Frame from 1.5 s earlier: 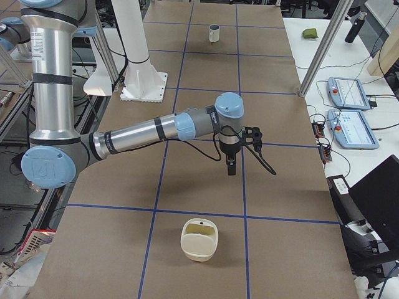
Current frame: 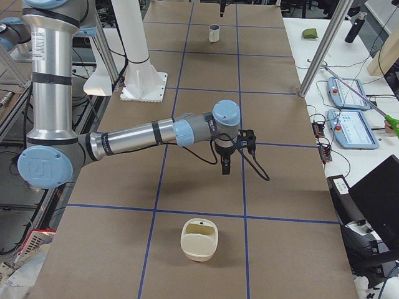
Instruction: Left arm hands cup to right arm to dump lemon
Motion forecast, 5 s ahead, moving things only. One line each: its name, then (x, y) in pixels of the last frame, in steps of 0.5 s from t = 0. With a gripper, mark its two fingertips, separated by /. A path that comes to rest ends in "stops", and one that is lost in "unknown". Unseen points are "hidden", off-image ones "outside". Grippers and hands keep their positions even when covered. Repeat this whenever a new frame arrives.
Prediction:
white mug: (214, 34) (214, 34) (214, 34) (214, 34) (214, 34) (214, 34) (216, 31) (221, 29) (227, 36) (235, 46) (242, 56)
robot's left gripper: (223, 14)/(221, 19) (221, 19)/(217, 24) (218, 24)/(213, 28) (218, 25)/(212, 29) (218, 27)/(212, 31) (217, 30)/(214, 31) (218, 28)/(218, 28) (223, 24)/(223, 24) (225, 32)/(225, 32) (230, 43)/(230, 44) (236, 51)/(237, 52)
robot's right gripper: (224, 153)/(225, 172) (224, 151)/(226, 170) (224, 151)/(227, 169) (224, 151)/(227, 169) (223, 151)/(226, 170) (223, 152)/(226, 170) (223, 151)/(227, 169) (233, 139)/(237, 156) (245, 119)/(250, 134) (242, 98)/(246, 110) (231, 77)/(236, 88)

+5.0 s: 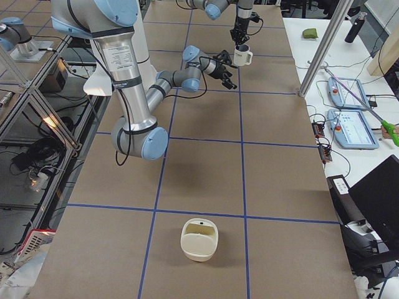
white mug: (243, 56) (239, 60) (236, 65) (233, 67) (231, 67) (230, 68) (229, 68) (228, 68) (227, 68) (226, 76) (225, 95)
robot's left gripper: (236, 51)/(237, 52) (236, 57)/(237, 57) (229, 62)/(229, 62) (225, 63)/(226, 63) (223, 64)/(224, 64) (221, 65)/(221, 65) (219, 64)/(220, 64) (218, 64)/(219, 64) (217, 64)/(219, 65) (218, 53)/(229, 58) (227, 38)/(241, 42)
robot's right gripper: (231, 77)/(236, 88) (224, 69)/(228, 78) (223, 67)/(226, 76) (223, 66)/(226, 75) (224, 67)/(226, 76) (224, 67)/(227, 76) (224, 68)/(227, 77) (225, 68)/(227, 77) (225, 69)/(227, 77) (225, 69)/(227, 78) (227, 79)/(229, 90)

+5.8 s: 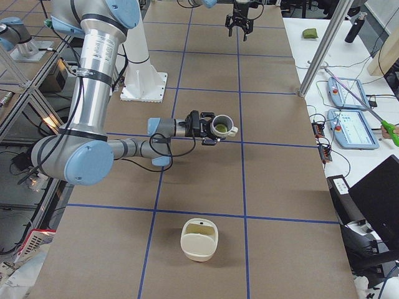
white mug: (223, 127) (213, 157) (204, 186) (197, 205) (196, 209) (199, 210) (202, 212) (201, 212) (199, 212) (203, 204) (209, 191)
yellow-green lemon: (221, 128) (211, 157) (202, 185) hidden hidden hidden hidden hidden hidden hidden hidden
robot's left gripper: (231, 39)/(244, 43) (231, 39)/(244, 43) (231, 39)/(244, 44) (230, 39)/(243, 44) (231, 39)/(244, 43) (233, 36)/(246, 40) (233, 34)/(247, 37) (234, 32)/(248, 36) (235, 31)/(249, 34) stops
robot's right gripper: (224, 123)/(226, 140) (213, 162)/(215, 180) (206, 181)/(206, 201) (200, 191)/(199, 207) (203, 198)/(200, 208) (209, 200)/(206, 205) (209, 205)/(207, 205) (207, 207)/(205, 203) (205, 208)/(203, 202) (206, 206)/(204, 199) (215, 189)/(211, 188)

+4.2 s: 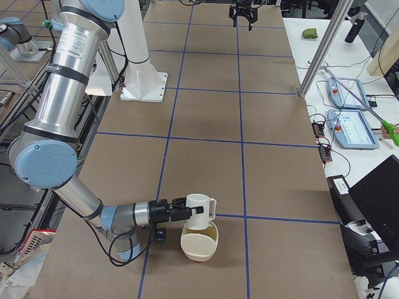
white mug: (199, 212) (205, 200) (211, 188) (219, 173) (228, 150) (238, 127) (242, 96) (237, 81) (233, 71) (229, 68) (225, 64)
robot's left gripper: (236, 30)/(249, 33) (236, 29)/(249, 32) (235, 29)/(249, 33) (236, 31)/(248, 35) (236, 32)/(248, 37) (236, 33)/(248, 38) (238, 32)/(248, 38) (238, 35)/(246, 42) (235, 41)/(240, 48) (230, 44)/(234, 51) (222, 47)/(226, 54)
robot's right gripper: (205, 208)/(203, 201) (208, 202)/(205, 196) (217, 185)/(213, 186) (225, 166)/(220, 173) (234, 143)/(229, 155) (238, 116)/(238, 131) (240, 91)/(243, 104) (238, 77)/(243, 88) (225, 69)/(231, 78) (219, 65)/(225, 73) (219, 64)/(225, 72)

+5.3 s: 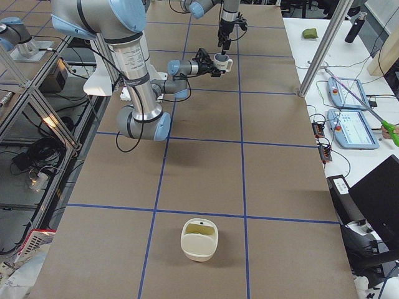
white mug: (223, 62) (222, 62) (222, 62) (221, 62) (220, 62) (219, 62) (218, 60) (218, 50) (218, 39) (218, 30) (216, 29)
robot's left gripper: (220, 49)/(223, 56) (217, 52)/(219, 59) (216, 55)/(217, 59) (216, 56)/(217, 58) (216, 57)/(216, 57) (216, 56)/(216, 56) (217, 52)/(217, 52) (224, 39)/(224, 39) (221, 28)/(221, 28) (218, 22)/(218, 22) (216, 23)/(216, 23)
robot's right gripper: (219, 64)/(225, 72) (219, 63)/(225, 71) (219, 63)/(225, 71) (219, 63)/(225, 71) (218, 63)/(224, 71) (211, 68)/(218, 76) (209, 73)/(216, 82) (216, 73)/(222, 82) (227, 86)/(233, 95) (231, 85)/(237, 96) (246, 96)/(253, 107)

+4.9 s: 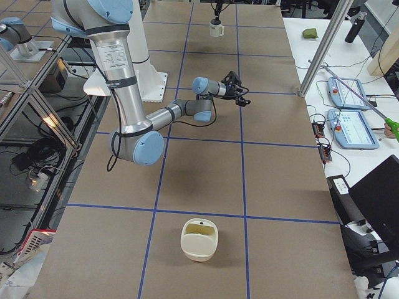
robot's left gripper: (217, 22)/(217, 22) (214, 25)/(214, 25) (213, 26)/(213, 26) (216, 24)/(216, 24) (219, 26)/(219, 26) (220, 23)/(220, 26) (229, 8)/(227, 13) outside/(230, 5) outside/(231, 1) outside outside/(226, 2)
robot's right gripper: (242, 92)/(249, 102) (249, 107)/(257, 119) (249, 113)/(256, 127) (248, 114)/(256, 129) (248, 115)/(255, 129) (247, 117)/(254, 132) (252, 128)/(258, 143) (253, 145)/(260, 162) (230, 173)/(234, 193) (207, 181)/(206, 202) (205, 183)/(204, 205)

